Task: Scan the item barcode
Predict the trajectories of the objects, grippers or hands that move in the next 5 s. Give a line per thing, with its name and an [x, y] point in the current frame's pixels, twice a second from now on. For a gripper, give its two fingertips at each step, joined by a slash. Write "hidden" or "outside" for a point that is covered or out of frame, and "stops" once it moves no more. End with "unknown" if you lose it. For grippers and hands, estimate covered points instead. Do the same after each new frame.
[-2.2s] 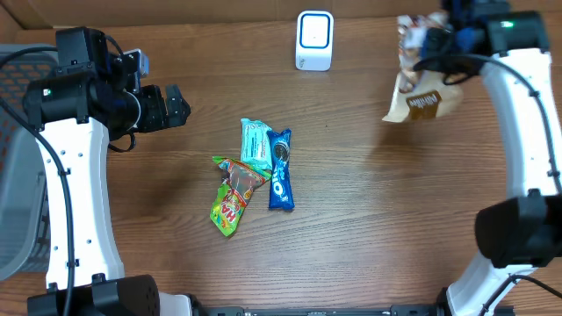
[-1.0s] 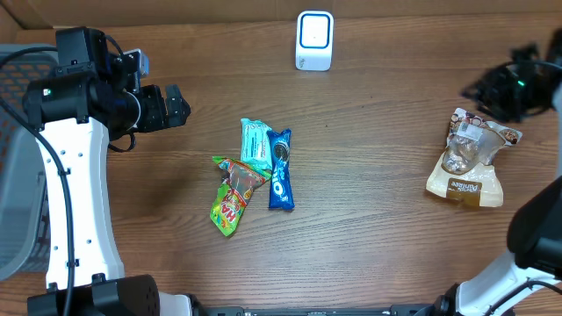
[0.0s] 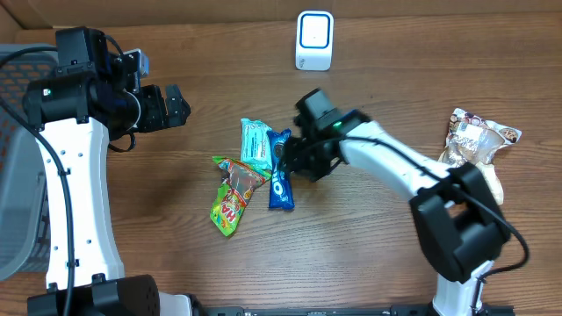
blue Oreo pack: [280, 170] [294, 169] [312, 166] [331, 164] [331, 164] [331, 164] [333, 167] [332, 167] [346, 160] [361, 153] [351, 153]
robot's right gripper: [277, 170]/[293, 173] [284, 186]/[290, 188] [331, 174]/[342, 173] [335, 155]/[346, 150] [318, 155]/[329, 149] [330, 165]/[336, 162] [331, 166]/[331, 166] [315, 174]/[325, 168] [336, 165]/[349, 159] [350, 159]/[363, 154] [362, 158]/[362, 158]

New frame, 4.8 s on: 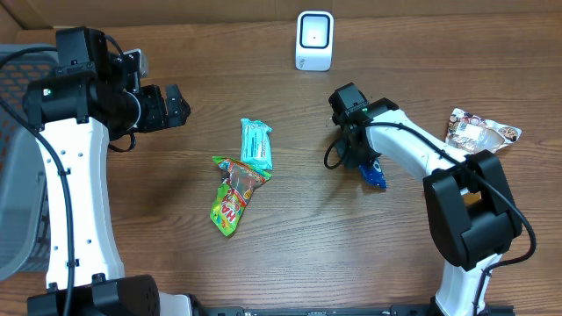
blue Oreo pack: [361, 152] [337, 154] [326, 162] [323, 171] [323, 171] [322, 171] [321, 171] [321, 170] [324, 172] [321, 154] [323, 126]
robot's right gripper: [357, 158]/[362, 155] [348, 161]/[348, 161] [307, 163]/[307, 163] [333, 159]/[354, 160] [336, 157]/[353, 157] [327, 189]/[343, 187] [324, 185]/[328, 184] [310, 171]/[328, 172] [319, 180]/[326, 181] [320, 161]/[321, 161] [325, 129]/[325, 129]

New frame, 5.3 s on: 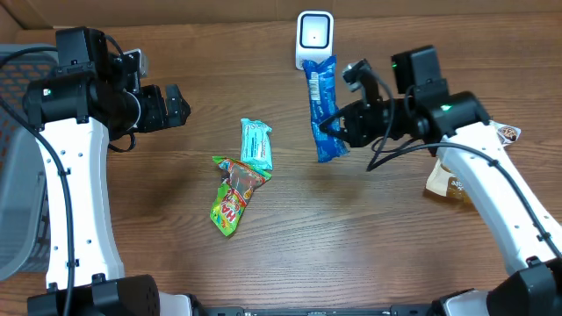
blue Oreo pack: [325, 109] [330, 68] [335, 26] [338, 28] [335, 18] [332, 7] [335, 12] [333, 22] [339, 24] stops
robot's right gripper: [322, 126]/[323, 126] [330, 66]/[331, 66] [350, 34]/[351, 34] [353, 29]/[354, 29] [343, 34]/[344, 33] outside [343, 7]/[344, 6] [343, 23]/[343, 23] [353, 23]/[354, 22] stops

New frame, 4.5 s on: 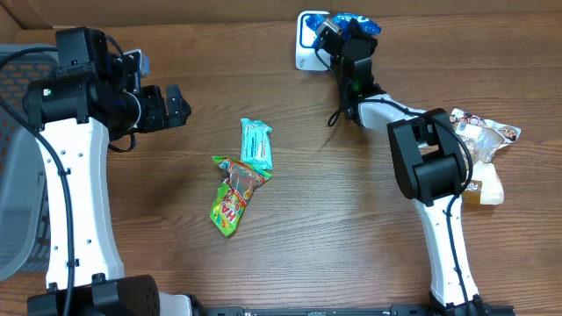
cream and brown snack pouch: [471, 156] [471, 156] [471, 156] [471, 156] [471, 156] [471, 156] [484, 162] [495, 166] [500, 166] stops
blue Oreo pack: [343, 24] [342, 20] [339, 11] [304, 84] [385, 68] [437, 133] [442, 146] [452, 152] stops
robot's right gripper: [354, 24]/[355, 24] [351, 21]/[352, 20] [351, 12]/[352, 11] [316, 94]/[317, 93] [401, 88]/[402, 88] [428, 144]/[429, 144] [438, 155]/[443, 158] [421, 119]/[446, 132] [337, 91]/[359, 97] [260, 135]/[283, 136] [253, 154]/[258, 154]

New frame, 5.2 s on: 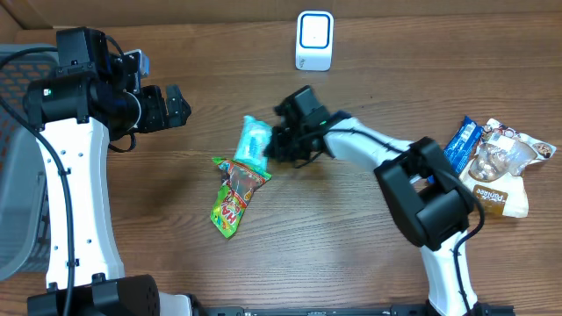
teal packet: [255, 143] [321, 147] [339, 146] [345, 143] [351, 140] [353, 141] [355, 141] [368, 131] [379, 123] [377, 124] [366, 130]
robot's right gripper: [268, 153]/[268, 153] [339, 156]/[339, 156] [347, 129]/[347, 129] [350, 114]/[378, 109] [358, 124]/[375, 121] [356, 134]/[361, 134] [365, 134]/[365, 134] [325, 130]/[325, 130] [337, 128]/[363, 126] [375, 105]/[396, 116] [376, 118]/[393, 130]

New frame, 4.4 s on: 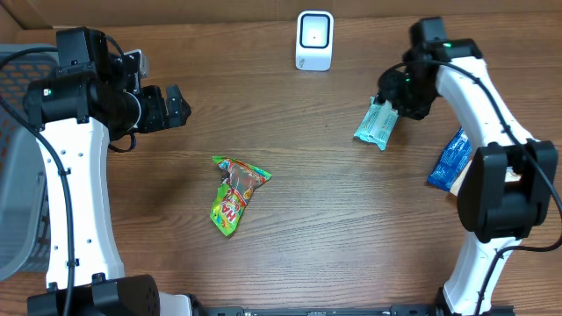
teal packet: [379, 123] [368, 128] [357, 134] [346, 140] [341, 143] [340, 143] [339, 140] [336, 139] [332, 140] [328, 140] [339, 143]
robot's right gripper: [376, 103]/[397, 113] [374, 118]/[392, 130] [372, 125]/[387, 134] [339, 150]/[361, 146] [350, 128]/[380, 132] [343, 145]/[368, 165] [352, 131]/[368, 140] [342, 130]/[365, 141] [342, 137]/[350, 144] [348, 140]/[348, 140] [350, 138]/[376, 145]

